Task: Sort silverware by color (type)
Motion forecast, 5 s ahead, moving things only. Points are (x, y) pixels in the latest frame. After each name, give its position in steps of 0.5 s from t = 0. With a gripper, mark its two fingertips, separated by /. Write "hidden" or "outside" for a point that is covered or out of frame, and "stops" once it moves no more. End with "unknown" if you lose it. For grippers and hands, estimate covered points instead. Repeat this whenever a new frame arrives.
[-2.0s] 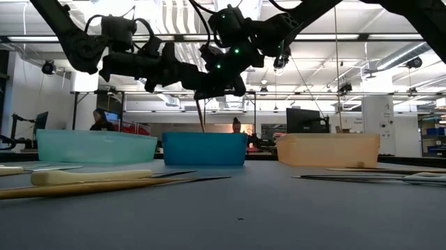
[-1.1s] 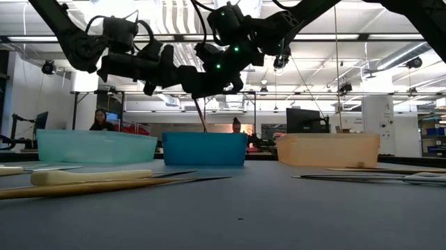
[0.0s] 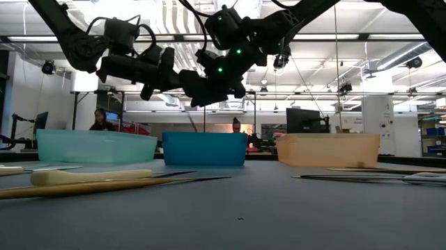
robot's left gripper: (188, 83)/(188, 83) (189, 88)/(189, 88) (188, 96)/(188, 96) (192, 94)/(192, 94) (201, 82)/(201, 82) (185, 75)/(185, 75) (154, 78)/(154, 78) (128, 110)/(128, 110) (141, 126)/(141, 126) (145, 141)/(146, 141) (142, 163)/(156, 162)
robot's right gripper: (193, 104)/(200, 104) (201, 94)/(211, 94) (232, 75)/(236, 76) (266, 50)/(266, 50) (293, 57)/(293, 57) (303, 73)/(303, 73) (302, 69)/(302, 69) (304, 63)/(304, 63) stops

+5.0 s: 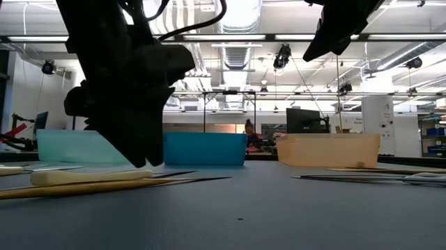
cream-handled knife: (103, 176) (103, 176) (101, 175) (101, 158) (102, 120) (104, 81) (103, 84) (103, 98) (102, 111) (98, 126) (95, 135)
robot's left gripper: (142, 163)/(156, 162) (137, 183)/(149, 186) (140, 185)/(141, 186) (134, 146)/(135, 146) (130, 84)/(130, 84) (123, 71)/(123, 71) (119, 82)/(120, 82) (116, 101)/(117, 101) (114, 114)/(115, 114) (109, 130)/(109, 131) (108, 140)/(109, 140)
robot's right gripper: (306, 60)/(306, 60) (306, 60)/(306, 60) (306, 64)/(306, 64) (301, 75)/(301, 75) (284, 56)/(284, 56) (270, 49)/(270, 49) (263, 41)/(263, 41) (264, 43)/(264, 43) (264, 44)/(264, 44) stops

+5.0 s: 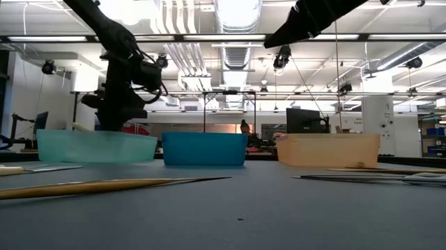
robot's left gripper: (108, 140)/(109, 140) (109, 149)/(109, 149) (108, 153)/(110, 154) (108, 153)/(111, 154) (109, 144)/(116, 147) (154, 76)/(160, 74) (166, 12)/(166, 5) (169, 6)/outside (169, 10)/(168, 4) stops
robot's right gripper: (265, 47)/(265, 47) (265, 48)/(265, 48) (265, 48)/(265, 48) (265, 48)/(265, 48) (265, 48)/(265, 48) (271, 56)/(271, 56) (309, 91)/(309, 91) (418, 131)/(418, 131) outside outside (417, 143)/(413, 142)

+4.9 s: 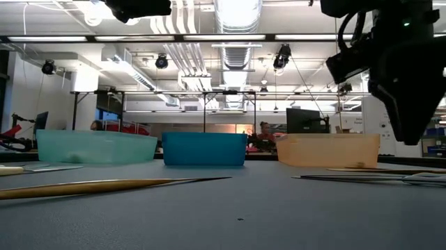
robot's right gripper: (414, 144)/(405, 140) (430, 121)/(415, 139) (415, 138)/(412, 141) (436, 162)/(436, 162) (432, 177)/(432, 177) (411, 178)/(411, 178) (392, 174)/(392, 174) (410, 170)/(410, 170) (430, 164)/(429, 164) (423, 165)/(408, 164) (420, 182)/(407, 179)

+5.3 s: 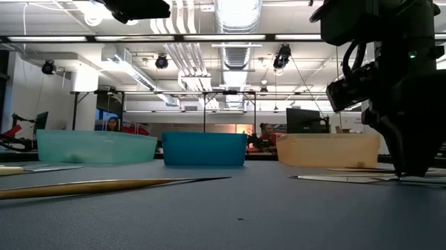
gray-handled knife: (387, 174) (354, 147) (321, 120) (288, 92) (272, 91) (278, 104) (299, 118) (310, 124) (315, 131) (313, 136) hidden
robot's right gripper: (421, 190)/(412, 186) (415, 188)/(415, 187) (360, 130)/(360, 131) (271, 89)/(271, 90) (264, 86)/(264, 86) (268, 102)/(269, 102) (295, 116)/(295, 116) (305, 123)/(306, 123) (311, 131)/(312, 131) (311, 135)/(312, 135) (310, 138)/(311, 138)

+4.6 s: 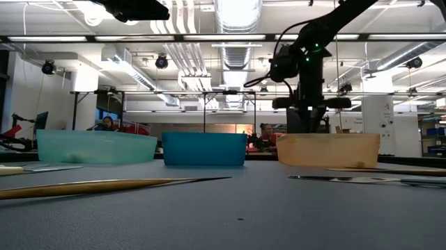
robot's right gripper: (310, 136)/(310, 136) (311, 140)/(312, 140) (310, 144)/(311, 144) (314, 153)/(315, 153) (313, 154)/(314, 154) (311, 154)/(313, 154) (311, 154)/(313, 154) (310, 154)/(313, 154) (309, 154)/(311, 154) (307, 154)/(310, 154) (300, 145)/(308, 146)

